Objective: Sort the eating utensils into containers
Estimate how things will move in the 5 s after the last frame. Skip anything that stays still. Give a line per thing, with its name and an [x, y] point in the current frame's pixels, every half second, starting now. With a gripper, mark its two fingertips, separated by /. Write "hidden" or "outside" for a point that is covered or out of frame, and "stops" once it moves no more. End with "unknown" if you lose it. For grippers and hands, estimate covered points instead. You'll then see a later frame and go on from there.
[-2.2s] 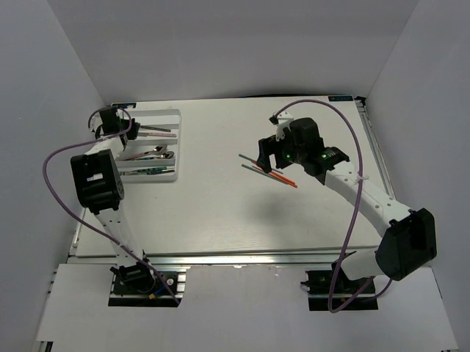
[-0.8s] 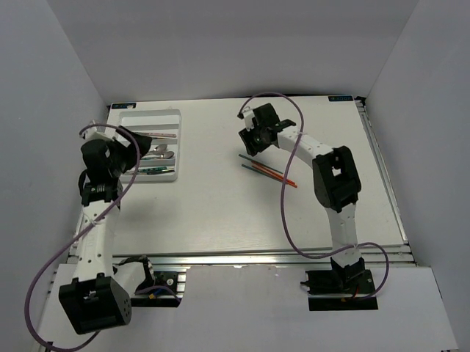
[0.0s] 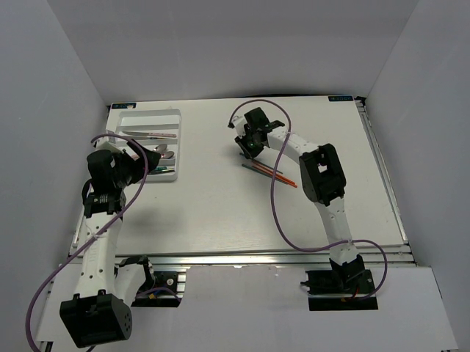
green chopstick: [261, 164] [280, 158] [272, 148] [257, 152] [243, 137] [165, 116] [145, 112] [149, 117] stops
robot's left gripper: [142, 166]/[159, 154] [147, 168]/[163, 157] [213, 158]/[227, 155] [245, 146]/[255, 147] [258, 143]/[258, 143] [151, 112]/[151, 112] [145, 108]/[145, 107] [148, 121]/[148, 112] [143, 113]/[145, 93] [133, 113]/[148, 98] [144, 150]/[162, 138]
robot's right gripper: [248, 157]/[249, 156] [264, 149]/[264, 149] [271, 127]/[271, 127] [252, 134]/[252, 134] [246, 130]/[254, 131] [285, 134]/[297, 139] [283, 147]/[296, 151] [283, 149]/[296, 152] [270, 153]/[285, 151] [261, 173]/[267, 169] [260, 169]/[264, 167]

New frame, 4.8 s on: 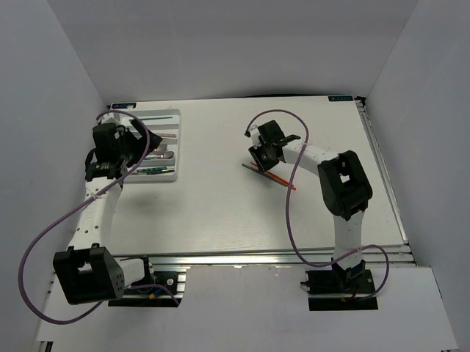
orange chopstick: [272, 174] [272, 174] [275, 172] [279, 173] [278, 166] [265, 152] [219, 132] [172, 112] [153, 112] [151, 119] [151, 119]
robot's left gripper: [143, 151]/[161, 138] [145, 149]/[163, 138] [147, 151]/[165, 140] [153, 156]/[171, 145] [207, 162]/[224, 157] [256, 166]/[267, 168] [269, 157]/[269, 157] [173, 103]/[173, 102] [156, 115]/[156, 114] [155, 122]/[155, 111] [152, 116]/[155, 96]
robot's right gripper: [260, 170]/[264, 166] [260, 168]/[263, 166] [265, 165]/[266, 164] [272, 164]/[272, 164] [289, 147]/[289, 147] [265, 137]/[265, 137] [254, 134]/[266, 135] [291, 136]/[307, 140] [291, 149]/[308, 152] [285, 160]/[303, 161] [267, 180]/[283, 176]

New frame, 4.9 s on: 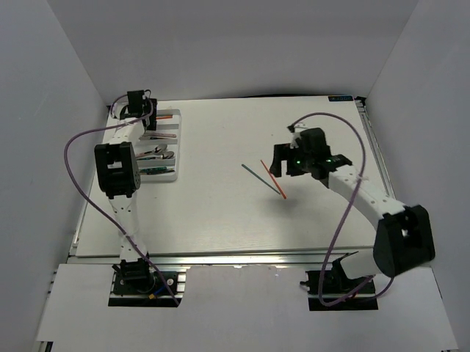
orange chopstick: [273, 179] [273, 179] [275, 178] [269, 169] [253, 158] [216, 148] [147, 115] [151, 118] stops
robot's left gripper: [155, 121]/[155, 104] [149, 107]/[162, 88] [190, 130]/[209, 120] [227, 159]/[244, 154] [248, 156]/[257, 152] [240, 148]/[240, 148] [142, 111]/[142, 111] [146, 122]/[146, 108] [136, 107]/[139, 86] [137, 129]/[150, 113] [162, 160]/[177, 148]
robot's right gripper: [271, 170]/[291, 167] [276, 186]/[284, 183] [277, 184]/[279, 183] [278, 171]/[278, 171] [254, 167]/[254, 167] [245, 169]/[261, 165] [262, 177]/[279, 174] [263, 182]/[280, 177] [256, 188]/[274, 181] [253, 172]/[260, 168] [250, 174]/[250, 174]

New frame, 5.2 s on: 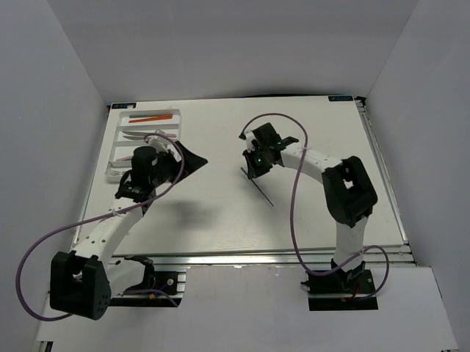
green chopstick: [257, 186] [239, 188] [233, 187] [192, 157] [149, 123] [147, 114] [144, 119] [147, 118] [151, 117] stops
robot's left gripper: [191, 169]/[205, 160] [212, 166]/[223, 157] [227, 163]/[227, 163] [167, 124]/[167, 124] [131, 119]/[131, 119] [131, 112]/[131, 112] [129, 113]/[128, 101] [131, 115]/[131, 96] [144, 117]/[160, 101] [93, 179]/[120, 165] [104, 181]/[131, 169]
robot's right gripper: [249, 177]/[249, 177] [229, 177]/[229, 177] [222, 174]/[222, 174] [252, 158]/[266, 158] [260, 174]/[274, 173] [258, 178]/[272, 178] [258, 172]/[272, 171] [262, 168]/[277, 166] [285, 151]/[307, 148] [315, 159]/[341, 155] [309, 171]/[333, 168]

